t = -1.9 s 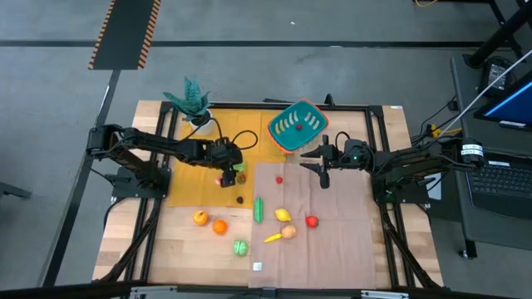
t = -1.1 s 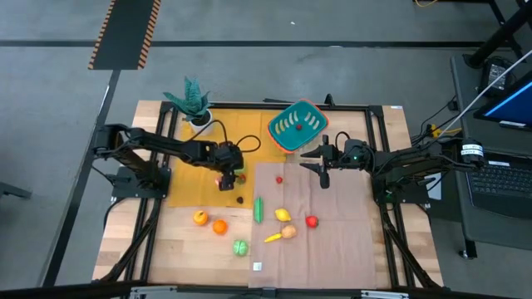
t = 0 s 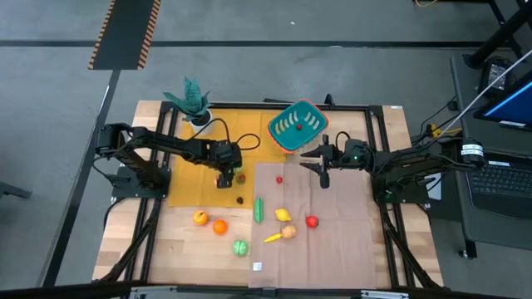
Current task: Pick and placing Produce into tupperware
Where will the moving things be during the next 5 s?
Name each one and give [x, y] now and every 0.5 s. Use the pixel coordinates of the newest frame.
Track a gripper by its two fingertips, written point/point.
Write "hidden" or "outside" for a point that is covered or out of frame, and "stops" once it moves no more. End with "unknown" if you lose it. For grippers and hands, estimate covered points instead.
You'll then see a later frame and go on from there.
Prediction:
light green lettuce: [239, 165] [239, 165] [239, 164] hidden hidden hidden [250, 143] [258, 146] stops
robot's left gripper: [234, 161]/[234, 174] [234, 162]/[234, 173] [236, 160]/[236, 171] [235, 159]/[236, 169] [238, 146]/[239, 156] [248, 142]/[249, 152] [253, 140]/[254, 151] [263, 142]/[263, 153] stops
robot's right gripper: [300, 164]/[300, 156] [300, 164]/[300, 156] [300, 164]/[301, 156] [300, 164]/[301, 156] [300, 164]/[300, 156] [298, 163]/[299, 150] [295, 165]/[296, 145] [279, 163]/[280, 144] [261, 158]/[263, 139] [259, 159]/[260, 138] [256, 158]/[257, 138]

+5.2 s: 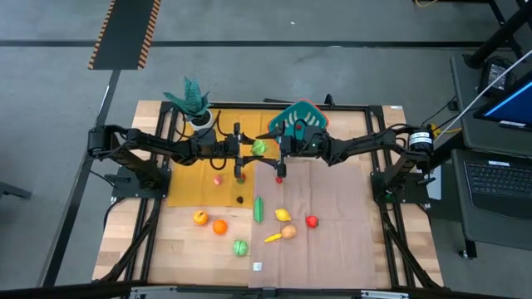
light green lettuce: [259, 148] [259, 148] [259, 148] [259, 148] [261, 143] [269, 133] [283, 121] [295, 111] [297, 110] [298, 107] [296, 113]
robot's left gripper: [263, 144]/[264, 155] [263, 144]/[264, 155] [263, 143]/[264, 156] [263, 143]/[264, 156] [262, 137]/[263, 156] [253, 133]/[254, 153] [245, 131]/[246, 151] stops
robot's right gripper: [256, 158]/[256, 138] [256, 155]/[256, 141] [256, 154]/[256, 141] [256, 154]/[256, 141] [256, 150]/[257, 138] [264, 140]/[265, 129] [279, 124]/[284, 113] [289, 115]/[296, 106] [293, 113]/[300, 106] [292, 113]/[298, 106] [292, 122]/[298, 115]

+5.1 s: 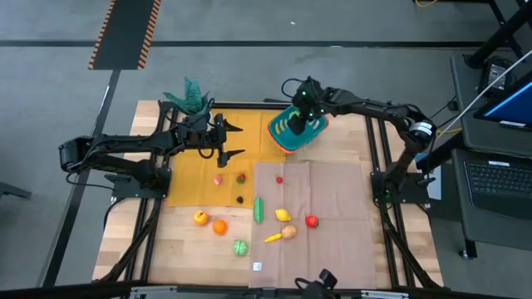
light green lettuce: [296, 115] [295, 119] [294, 122] [292, 126] [290, 132] [288, 137] stops
robot's left gripper: [243, 131]/[245, 150] [243, 131]/[245, 150] [243, 131]/[245, 150] [243, 131]/[245, 150] [243, 131]/[245, 150] [243, 132]/[245, 151] [246, 141]/[246, 160] [248, 146]/[248, 166] [248, 149]/[248, 168] [248, 152]/[248, 172] [248, 155]/[248, 175]
robot's right gripper: [291, 123]/[297, 116] [290, 130]/[295, 124] [286, 132]/[294, 124] [284, 129]/[292, 120] [287, 122]/[292, 115] [291, 138]/[294, 131] [302, 162]/[304, 154] [313, 185]/[315, 176] [319, 206]/[320, 197] [316, 220]/[319, 211] [315, 226]/[318, 217]

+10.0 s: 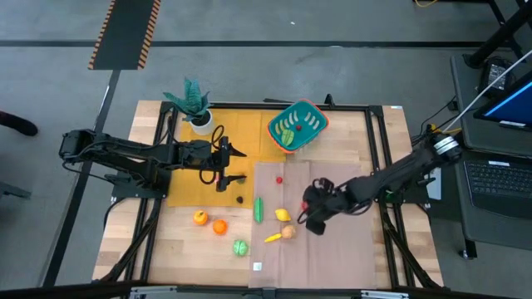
red tomato: [308, 205] [310, 184] [313, 170] [316, 156] [318, 141] [308, 129] [302, 123] [300, 122] stops
robot's left gripper: [247, 157]/[246, 176] [248, 155]/[247, 175] [239, 149]/[239, 169] [231, 139]/[234, 158] [230, 136]/[233, 154] [230, 137]/[233, 155] stops
robot's right gripper: [304, 212]/[308, 202] [305, 190]/[309, 180] [308, 179]/[310, 169] [309, 160]/[313, 151] [313, 144]/[319, 136] [304, 133]/[310, 126] [296, 126]/[303, 119] [297, 128]/[303, 121] [295, 127]/[300, 120] [295, 132]/[300, 125] [294, 135]/[299, 128]

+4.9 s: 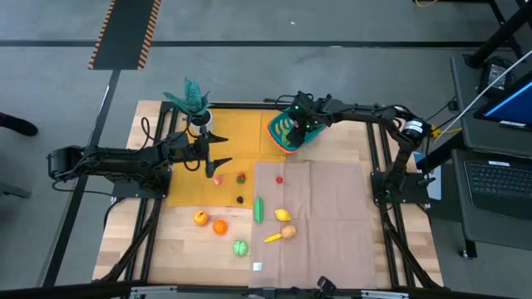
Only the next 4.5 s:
red tomato: [298, 125] [298, 125] hidden hidden [309, 130] stops
robot's left gripper: [229, 140]/[232, 158] [229, 140]/[232, 158] [229, 141]/[232, 158] [229, 140]/[232, 158] [228, 139]/[232, 157] [220, 142]/[223, 161] [220, 154]/[220, 172] [217, 163]/[219, 181] [216, 169]/[220, 187] [215, 170]/[221, 187]
robot's right gripper: [294, 134]/[299, 128] [294, 135]/[299, 128] [290, 135]/[295, 129] [291, 136]/[298, 127] [292, 125]/[299, 115] [294, 137]/[300, 125] [298, 164]/[301, 149] [299, 171]/[301, 156] stops

